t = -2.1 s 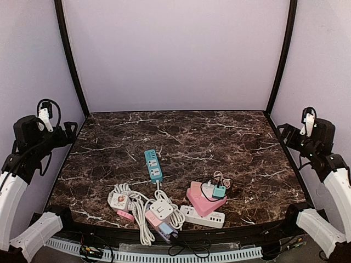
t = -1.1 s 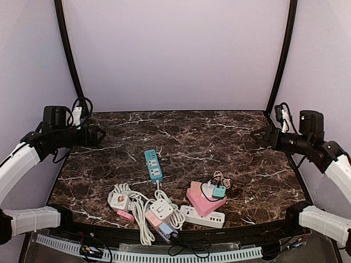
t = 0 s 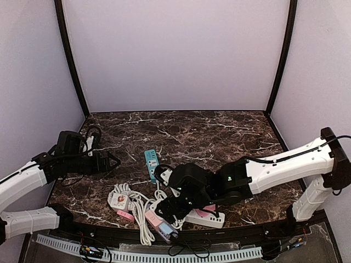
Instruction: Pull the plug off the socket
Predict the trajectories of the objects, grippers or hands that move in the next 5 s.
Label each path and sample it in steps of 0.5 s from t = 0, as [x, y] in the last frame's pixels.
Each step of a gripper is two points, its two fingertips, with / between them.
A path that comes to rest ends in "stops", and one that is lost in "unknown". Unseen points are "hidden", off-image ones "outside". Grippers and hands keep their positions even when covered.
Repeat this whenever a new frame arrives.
white square plug adapter: [161, 209] [161, 209] hidden hidden hidden [178, 179] stops
light blue charger with black cable: [166, 229] [166, 229] [167, 229] [173, 220] [177, 209] [178, 202] [179, 199] stops
purple power strip: [161, 226] [161, 226] [162, 226] [167, 217] [172, 207] [173, 201] stops
pink cube socket: [155, 218] [155, 218] [155, 217] hidden hidden [174, 186] stops
teal power strip: [154, 166] [154, 166] [154, 166] [155, 161] [156, 156] [157, 154] stops
white cube socket: [120, 202] [120, 202] [120, 202] [127, 197] [135, 189] [139, 182] [140, 179] stops
small pink adapter: [126, 216] [126, 216] [126, 216] [134, 210] [142, 201] [145, 194] [146, 191] stops
white power strip: [202, 217] [202, 217] [202, 217] [207, 212] [211, 206] [213, 202] stops
pink triangular socket with chargers: [206, 198] [206, 198] hidden [218, 190] [220, 188] [223, 184] stops
long white cord bundle: [143, 222] [143, 222] [143, 222] [151, 215] [159, 206] [161, 200] stops
robot's left gripper: [105, 166]/[120, 162] [105, 165]/[120, 161] [105, 165]/[120, 161] [105, 164]/[121, 160] [111, 156]/[126, 153] [137, 154]/[152, 157] [153, 166]/[162, 170] [160, 175]/[166, 178] [162, 178]/[166, 180] [164, 181]/[167, 182] [164, 181]/[167, 182]
robot's right gripper: [156, 213]/[174, 198] [148, 224]/[167, 205] [152, 223]/[168, 208] [157, 214]/[174, 203] [166, 191]/[184, 184] [171, 187]/[193, 176] [177, 180]/[194, 176] [176, 180]/[191, 178] [174, 181]/[189, 180] [173, 181]/[186, 181] [173, 178]/[186, 178]

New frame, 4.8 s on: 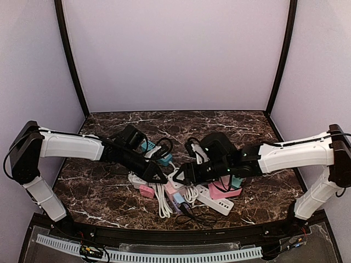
robot's right gripper: [173, 180]/[186, 180] [171, 176]/[183, 176] [164, 178]/[177, 175] [171, 174]/[189, 169] [170, 187]/[184, 180] [173, 184]/[186, 180] [171, 185]/[183, 182] [169, 185]/[177, 182] [172, 183]/[175, 182] stops

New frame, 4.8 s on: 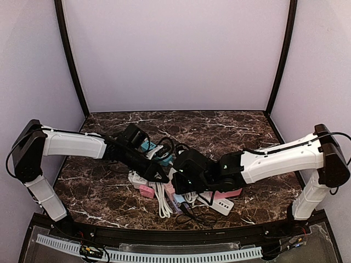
white square plug adapter: [177, 176] [177, 176] [177, 176] [177, 176] [177, 173] [181, 167] [199, 152] [218, 135] [220, 134] [223, 135] [223, 139]
robot's right gripper: [173, 182]/[177, 181] [174, 182]/[177, 181] [173, 183]/[176, 182] [173, 182]/[176, 181] [173, 180]/[177, 180] [175, 178]/[179, 177] [197, 156]/[200, 156] [219, 138]/[221, 138] [218, 136]/[220, 136] [221, 138]/[224, 139] [221, 137]/[229, 140]

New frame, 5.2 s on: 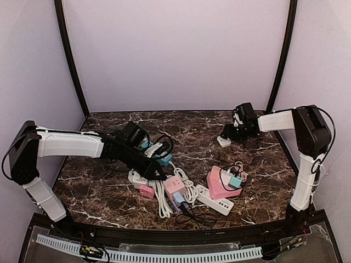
pink cube socket: [174, 186] [174, 186] [174, 186] [174, 186] [174, 186] hidden hidden hidden hidden [169, 179] [169, 179]
white power strip: [214, 200] [214, 200] [214, 200] [214, 200] [214, 200] [214, 200] [214, 200] [212, 198] [210, 196] stops
robot's left gripper: [163, 176]/[165, 178] [159, 174]/[165, 178] [159, 174]/[166, 180] [158, 175]/[166, 180] [159, 175]/[166, 181] [159, 175]/[166, 181] [159, 176]/[166, 181] [159, 176]/[167, 182] [158, 175]/[167, 182] [156, 173]/[167, 183] [162, 175]/[172, 184]
robot's right gripper: [222, 136]/[233, 139] [221, 124]/[235, 126] [197, 171]/[211, 169] [176, 201]/[191, 196] [172, 200]/[187, 195] [172, 202]/[186, 197] [173, 203]/[183, 199] [177, 201]/[182, 199] [177, 195]/[181, 192] [175, 192]/[180, 189] [175, 192]/[179, 189]

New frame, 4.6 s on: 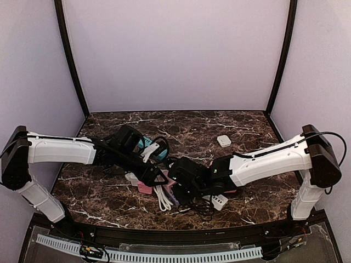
robot's left gripper: [158, 172]/[168, 182] [162, 175]/[172, 184] [162, 174]/[172, 183] [162, 175]/[172, 184] [163, 175]/[171, 183] [164, 175]/[172, 182] stops

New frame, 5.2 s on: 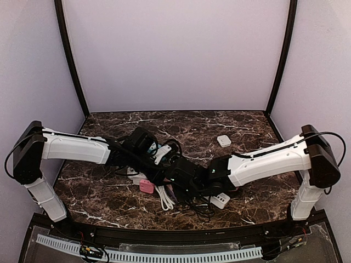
light blue charger with black cable: hidden [179, 188] hidden hidden hidden hidden [182, 188] [182, 188] [183, 188] [185, 189] [199, 179]
robot's right gripper: [177, 189]/[181, 187] [178, 188]/[183, 186] [179, 187]/[183, 186] [178, 189]/[183, 187] [178, 191]/[183, 188] [179, 190]/[183, 188] [181, 188]/[186, 186] [181, 189]/[186, 187] [181, 191]/[185, 188] [183, 192]/[187, 190] [196, 181]/[201, 179]

